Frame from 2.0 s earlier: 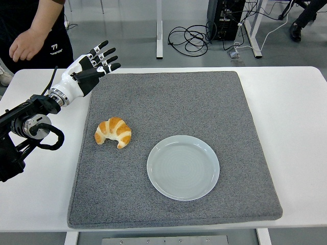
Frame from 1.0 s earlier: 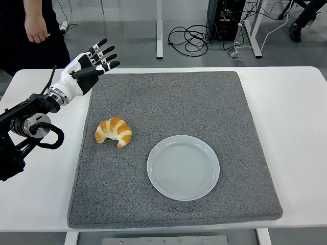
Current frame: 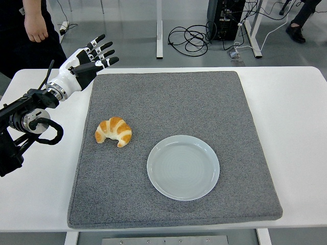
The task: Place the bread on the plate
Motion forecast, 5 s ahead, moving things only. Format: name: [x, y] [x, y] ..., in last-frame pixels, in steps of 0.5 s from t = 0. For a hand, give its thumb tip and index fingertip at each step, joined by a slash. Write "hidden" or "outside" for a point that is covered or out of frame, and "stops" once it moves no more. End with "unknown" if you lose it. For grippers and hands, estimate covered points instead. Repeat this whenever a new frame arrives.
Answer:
croissant: [113, 131] [113, 131] [113, 131] [113, 131] [113, 131] [113, 131] [113, 131] [113, 131] [114, 131] [114, 129] [115, 116]
five-fingered robot hand: [119, 59]/[105, 36] [120, 37]/[107, 0] [124, 67]/[132, 19] [117, 100]/[142, 49] [101, 118]/[129, 73] [108, 131]/[129, 89] [111, 142]/[130, 101] [115, 143]/[133, 103] [119, 144]/[136, 109] [119, 141]/[133, 116] [119, 126]/[131, 111]
human hand on the right: outside outside outside outside [150, 11]/[145, 16] [221, 22]/[215, 28] [275, 15]/[275, 30] outside outside outside outside

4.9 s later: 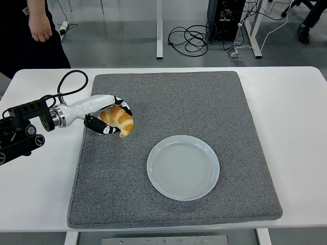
croissant: [115, 120] [113, 105] [123, 70] [168, 67] [208, 96] [205, 132] [200, 160] [195, 165] [186, 162] [182, 162] [182, 164]
five-fingered robot hand: [120, 130]/[132, 114] [117, 115]/[130, 99] [127, 82]/[142, 66] [171, 79]/[190, 65] [209, 108]/[231, 95] [207, 143]/[227, 132] [201, 170]/[220, 160] [197, 175]/[214, 163] [189, 172]/[210, 156] [184, 173]/[209, 151] [181, 170]/[209, 138]

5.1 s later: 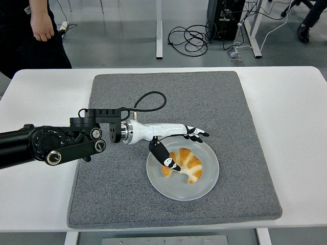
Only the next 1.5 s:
five-fingered robot hand: [180, 169]/[209, 135] [185, 127]/[204, 84] [175, 89]/[178, 45] [162, 69]/[156, 29]

